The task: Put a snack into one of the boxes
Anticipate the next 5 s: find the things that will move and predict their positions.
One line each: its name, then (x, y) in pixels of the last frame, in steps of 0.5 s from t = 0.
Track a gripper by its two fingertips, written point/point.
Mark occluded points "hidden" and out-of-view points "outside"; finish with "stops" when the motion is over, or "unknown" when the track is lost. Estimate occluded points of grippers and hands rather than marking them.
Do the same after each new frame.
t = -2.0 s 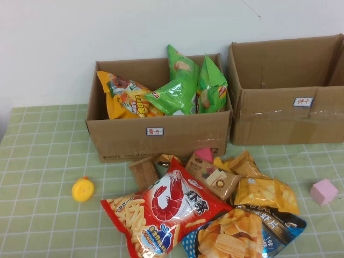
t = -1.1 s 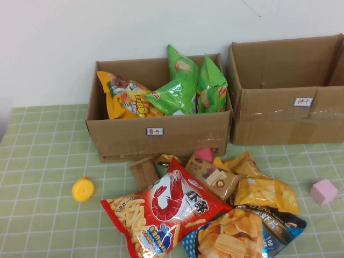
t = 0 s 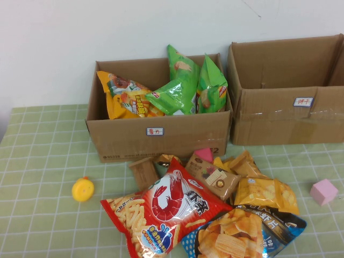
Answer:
robot's left gripper: outside (16, 250)/(16, 250) outside (0, 175)/(0, 175) (55, 161)/(55, 161) (127, 136)/(127, 136) (211, 173)/(211, 173) (223, 169)/(247, 193) (221, 164)/(247, 189) (220, 168)/(246, 192) (212, 180)/(233, 199)

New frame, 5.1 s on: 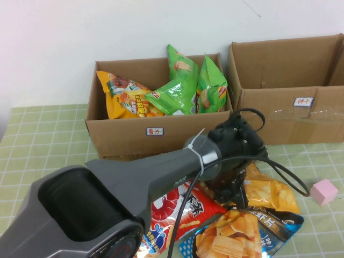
brown snack packet with printed label: (213, 181) (213, 176) (238, 123) (283, 69) (293, 50) hidden hidden hidden hidden hidden hidden
red shrimp cracker bag: (161, 210) (157, 218) (156, 219) (155, 219) stops
robot's left gripper: (212, 183)/(228, 198) (209, 187)/(218, 196) (237, 154)/(246, 164) (303, 55)/(314, 66) (273, 59)/(285, 67) (240, 45)/(262, 55) (214, 117)/(214, 117) (208, 182)/(208, 182) (206, 167)/(228, 189) (209, 179)/(228, 195) (218, 187)/(228, 195)

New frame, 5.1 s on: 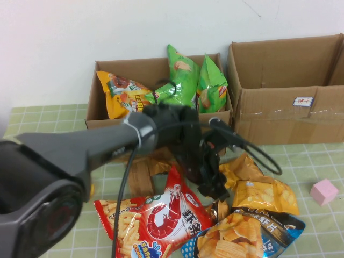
small yellow snack packet: (212, 172) (251, 103) (290, 35) hidden hidden hidden hidden hidden hidden hidden hidden
robot's left gripper: (220, 186)/(230, 195) (267, 71)/(280, 81) (285, 41)/(298, 48) (261, 58)/(283, 71) (228, 65)/(228, 65) (212, 80)/(212, 80) (163, 172)/(163, 172) (86, 176)/(86, 176) outside outside outside

